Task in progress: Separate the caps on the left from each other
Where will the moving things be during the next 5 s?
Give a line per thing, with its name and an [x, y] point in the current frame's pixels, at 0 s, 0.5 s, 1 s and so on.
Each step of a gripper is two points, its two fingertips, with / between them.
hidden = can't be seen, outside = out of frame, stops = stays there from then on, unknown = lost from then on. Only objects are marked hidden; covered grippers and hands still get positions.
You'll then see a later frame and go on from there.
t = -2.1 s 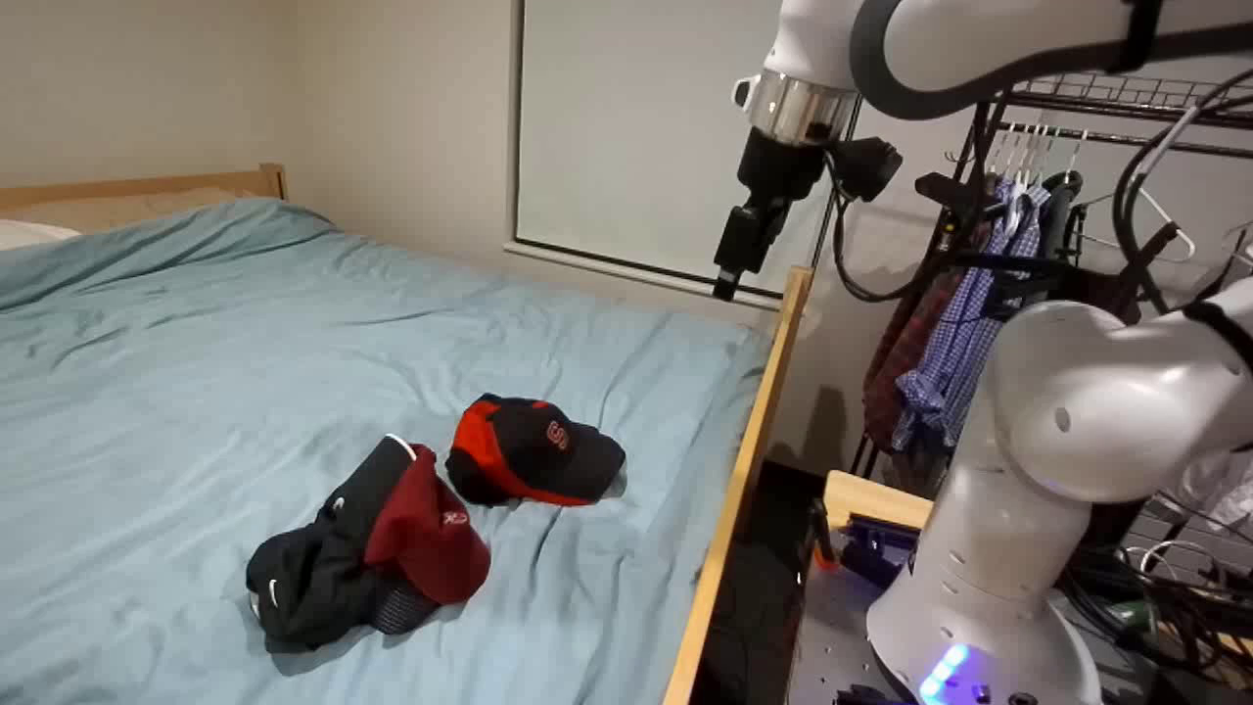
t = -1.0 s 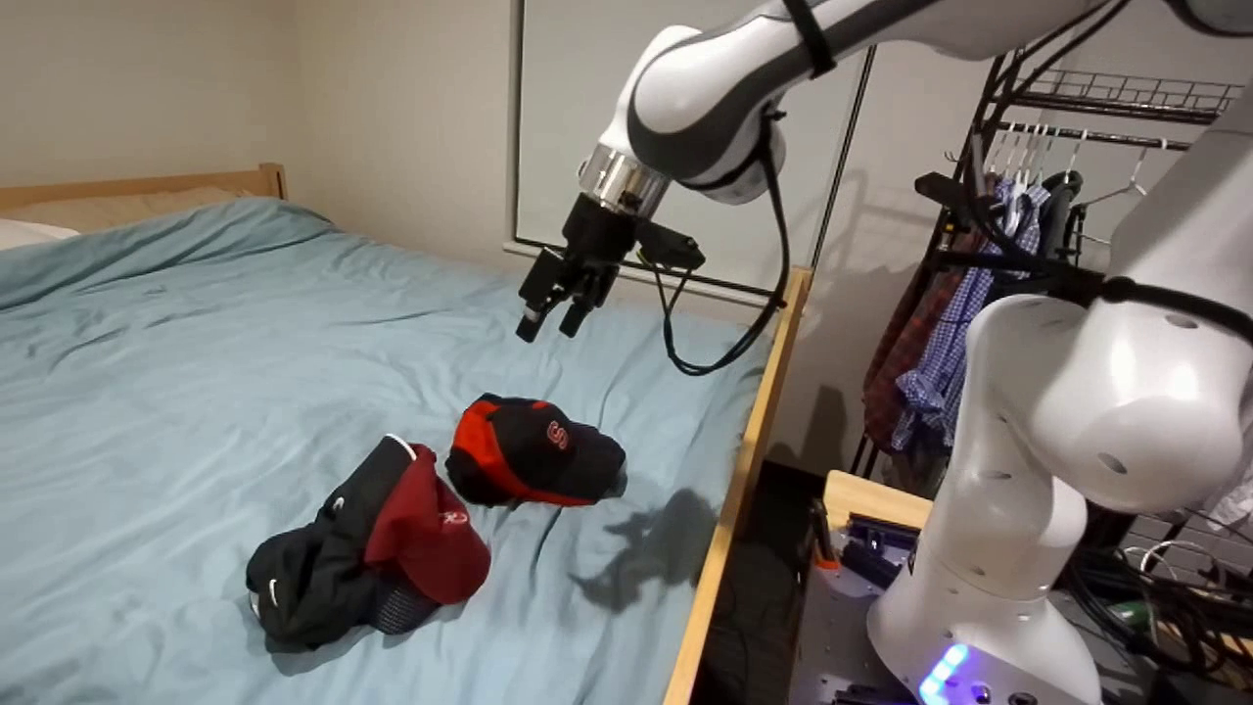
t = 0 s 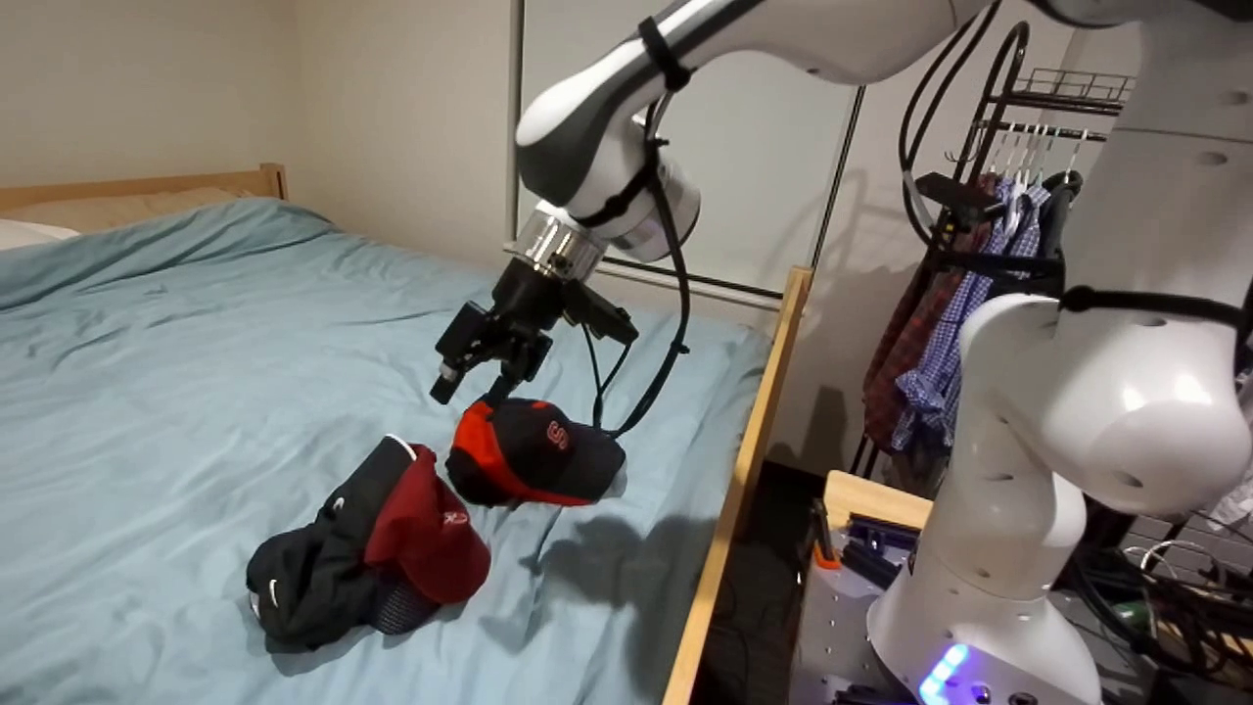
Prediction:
maroon cap: [427, 531] [427, 531] [427, 531] [423, 534] [425, 535] [426, 533] [427, 531] [510, 424] [603, 309] [593, 328] [645, 355]
gripper: [491, 406]/[441, 399] [469, 471]/[412, 481] [443, 469]/[380, 486] [414, 480]/[347, 495] [439, 492]/[363, 496] [433, 503]/[389, 501] [411, 488]/[406, 487] [511, 357]/[508, 357] [598, 267]/[595, 267] [615, 284]/[612, 284] [661, 315]/[658, 315]

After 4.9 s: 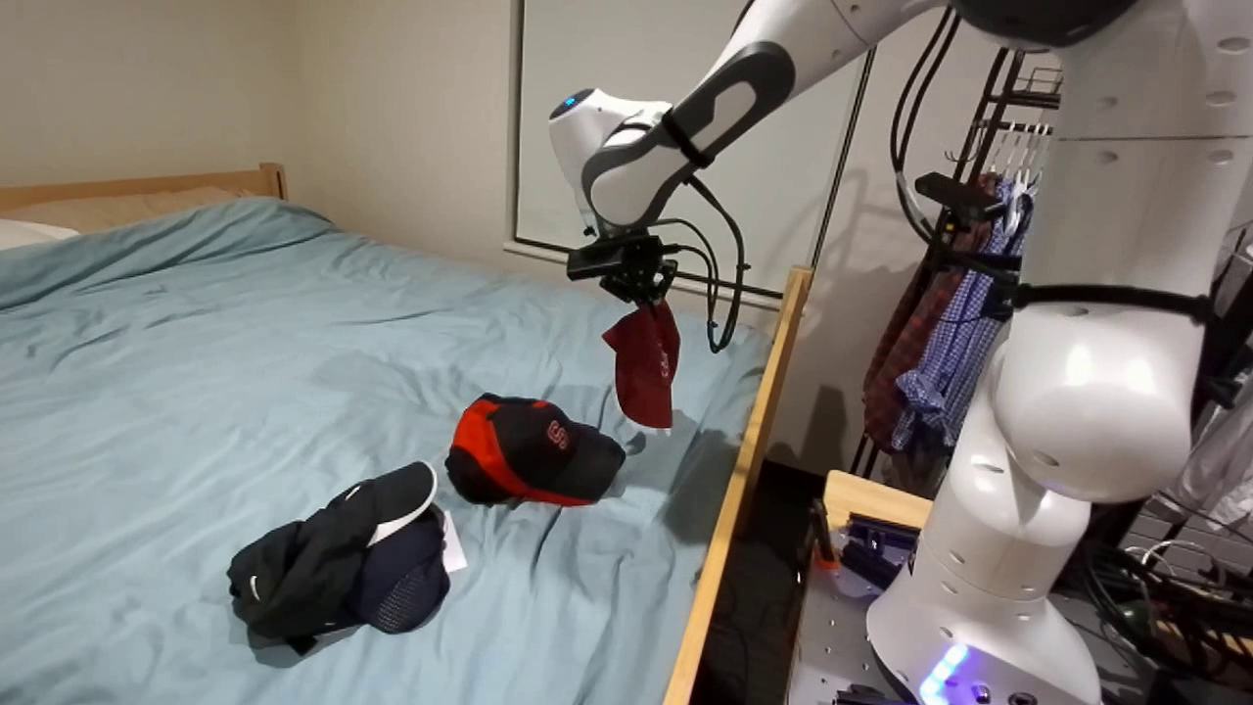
maroon cap: [644, 360] [646, 342] [603, 356] [586, 377] [568, 394] stops
gripper: [656, 313]/[653, 314] [654, 299]/[652, 300] [611, 314]/[608, 315] [593, 335]/[590, 336] [574, 321]/[548, 329] [536, 282]/[481, 283] [522, 313]/[455, 311] [507, 343]/[439, 337] [474, 404]/[407, 397] [461, 458]/[396, 449] [450, 477]/[386, 468]

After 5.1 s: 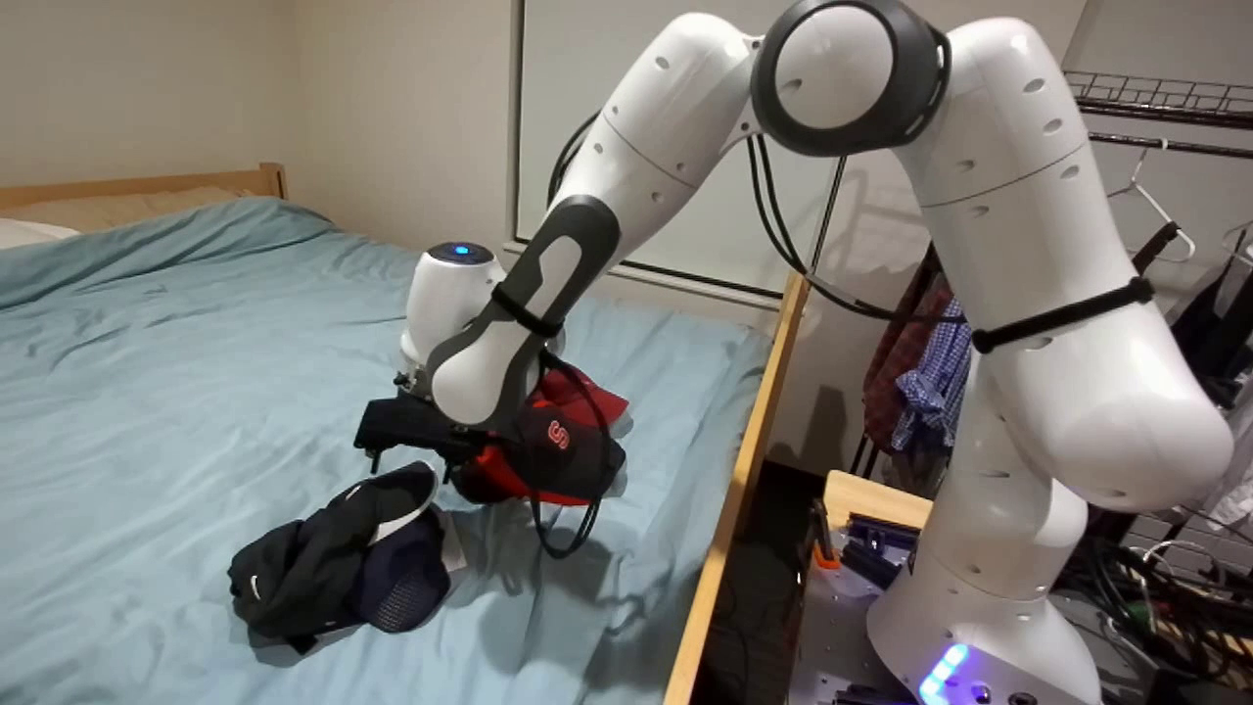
black cap with white trim: [325, 554] [305, 565] [326, 513] [351, 457] [376, 468] [449, 564] [467, 588] [457, 589] stops
gripper: [444, 479]/[380, 469] [409, 497]/[361, 488] [368, 461]/[353, 457] [378, 365]/[374, 362] [390, 377]/[385, 374] [471, 479]/[467, 477] [527, 497]/[498, 484] [521, 476]/[458, 453] [492, 454]/[413, 438] [443, 366]/[362, 354] [388, 364]/[300, 364]

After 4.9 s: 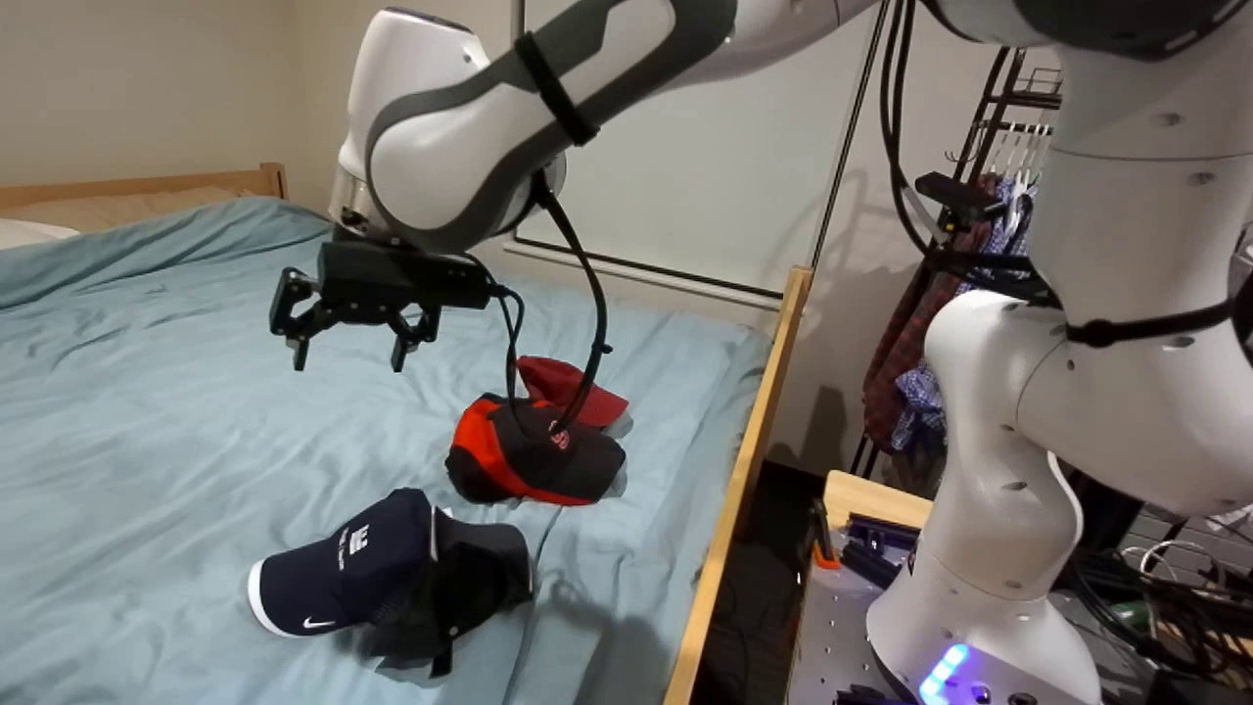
black cap with white trim: [452, 591] [452, 591] [452, 591] [452, 591] [452, 591] [452, 591] [452, 591] [452, 591] [452, 591] [451, 588] [453, 557]
gripper: [392, 367]/[304, 365] [401, 364]/[317, 372] [496, 375]/[426, 404] [498, 392]/[425, 419] [501, 427]/[431, 450] [459, 453]/[390, 482] [464, 488]/[393, 521] [473, 507]/[405, 543] [470, 547]/[420, 576] [441, 552]/[424, 561] [430, 520]/[425, 522]

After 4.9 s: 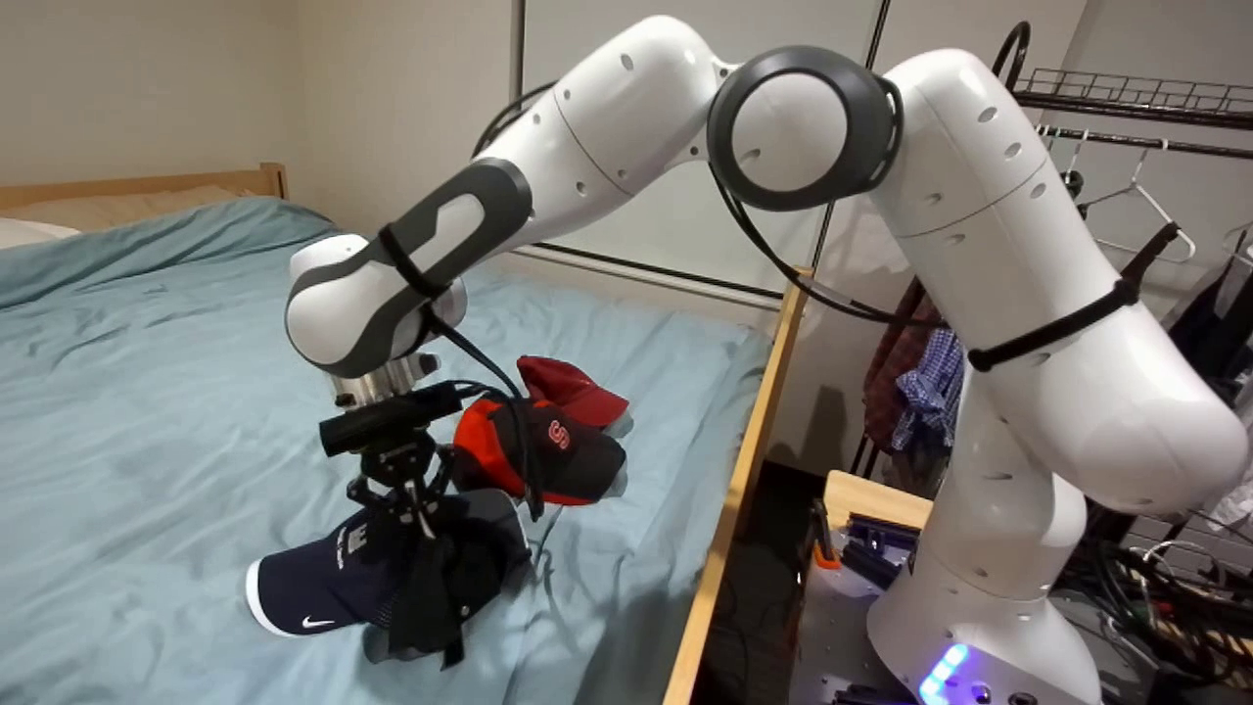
black cap with white trim: [452, 572] [462, 454] [478, 354] [478, 351] [472, 335] [466, 321] [468, 351] [469, 380] [493, 402] [517, 404] [522, 405]
gripper: [431, 532]/[426, 534] [429, 401]/[425, 402] [450, 313]/[446, 314] [453, 307]/[449, 308] [470, 253]/[466, 253] [445, 274]/[441, 273] [437, 303]/[434, 302] [441, 327]/[437, 326] [477, 395]/[473, 395] [527, 396]/[523, 396] [516, 354]/[483, 347]

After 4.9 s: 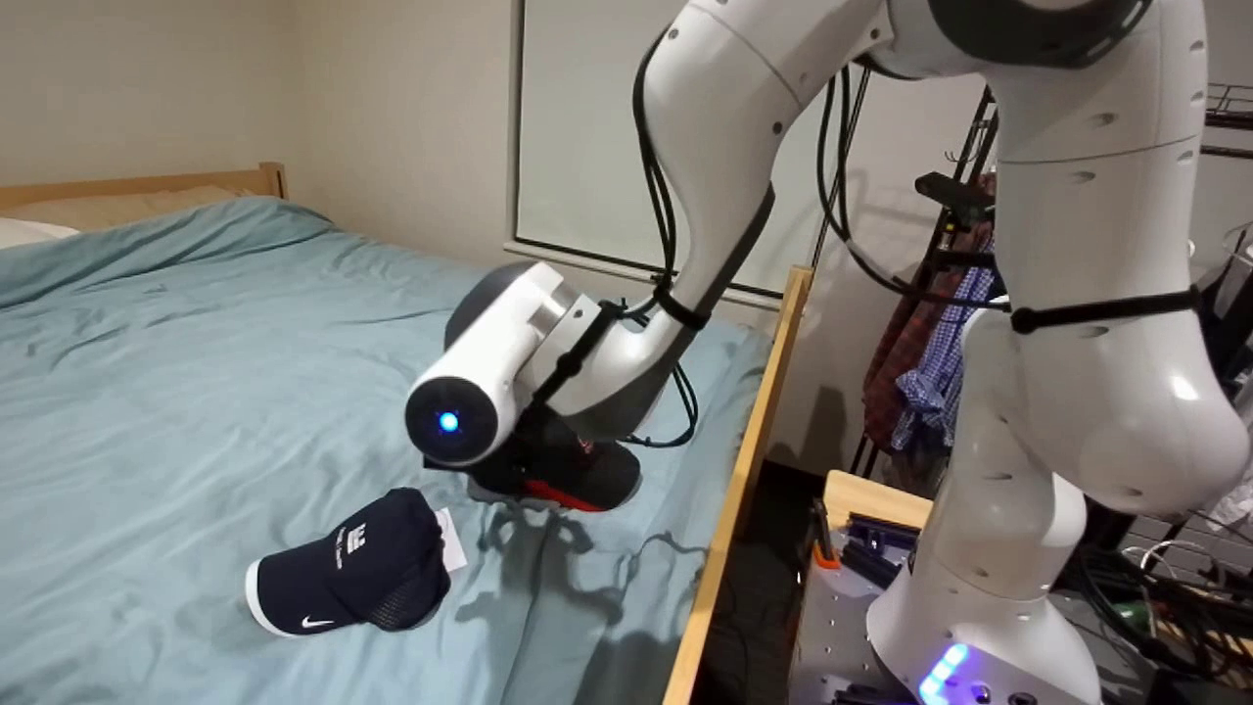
gripper: [522, 366]/[494, 362] [551, 367]/[492, 354] [592, 314]/[530, 289] [583, 271]/[535, 235] [592, 269]/[550, 232] [619, 282]/[591, 247] [610, 266]/[593, 235] [552, 306]/[559, 281] [464, 375]/[488, 347] [493, 385]/[521, 353] [533, 423]/[554, 386]

